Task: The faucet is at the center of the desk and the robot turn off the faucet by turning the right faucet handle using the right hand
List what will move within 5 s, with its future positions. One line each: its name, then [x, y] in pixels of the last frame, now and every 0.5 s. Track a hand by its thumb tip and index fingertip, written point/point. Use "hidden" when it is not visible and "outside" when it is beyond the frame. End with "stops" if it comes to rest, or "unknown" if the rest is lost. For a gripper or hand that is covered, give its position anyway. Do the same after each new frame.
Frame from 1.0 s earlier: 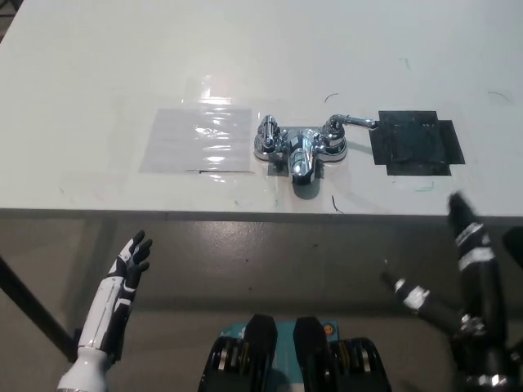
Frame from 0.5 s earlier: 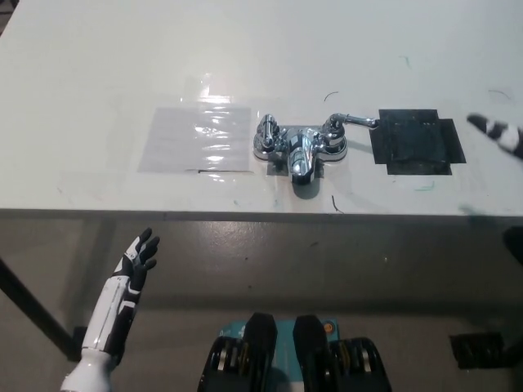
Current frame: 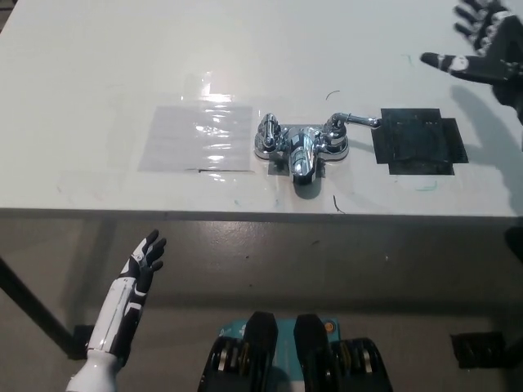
chrome faucet lever handle: [353, 122] [353, 122] [353, 122] [353, 122] [353, 122] [345, 122] [337, 127] [331, 129] stops
left robot hand: [149, 268]/[157, 230] [152, 268]/[161, 229] [156, 269]/[164, 230] [158, 270]/[166, 231] [160, 270]/[168, 230] [161, 267]/[168, 227] [160, 264]/[168, 224] [160, 261]/[167, 221] stops
right robot hand: [422, 57]/[464, 0] [369, 87]/[395, 24] [333, 118]/[355, 54] [329, 131]/[346, 69] [324, 138]/[339, 76] [314, 137]/[328, 78] [298, 140]/[312, 73] [255, 140]/[276, 64] [264, 143]/[286, 65] [358, 39]/[403, 0] [412, 111]/[479, 58]

